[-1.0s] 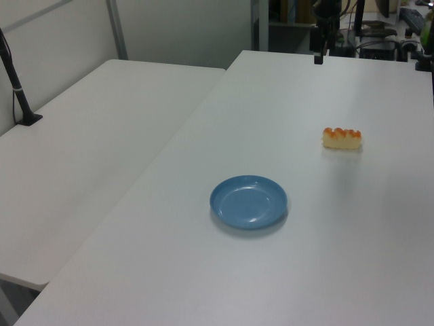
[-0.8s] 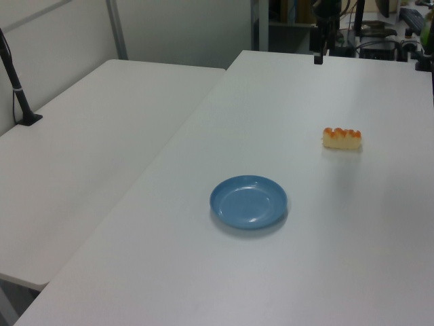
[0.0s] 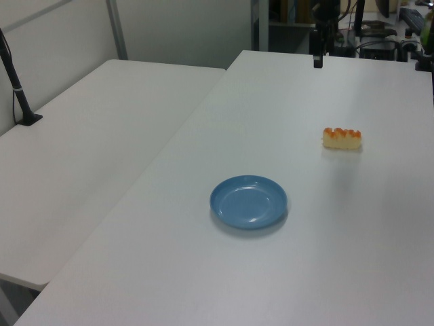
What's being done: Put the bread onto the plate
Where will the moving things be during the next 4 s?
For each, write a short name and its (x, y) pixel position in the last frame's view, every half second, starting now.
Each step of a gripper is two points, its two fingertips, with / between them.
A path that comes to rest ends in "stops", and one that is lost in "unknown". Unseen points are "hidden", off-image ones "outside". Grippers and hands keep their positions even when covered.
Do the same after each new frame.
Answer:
bread with orange top: (342, 139) (342, 139) (342, 139) (341, 138) (339, 136) (300, 126) (270, 176) (261, 193) (260, 194)
gripper: (330, 54)/(319, 68) (330, 99)/(322, 116) (339, 122)/(335, 140) (341, 127)/(340, 143) (340, 131)/(339, 142) (301, 119)/(297, 128) (272, 167)/(265, 179) (263, 190)/(253, 205) (268, 148)/(253, 165)

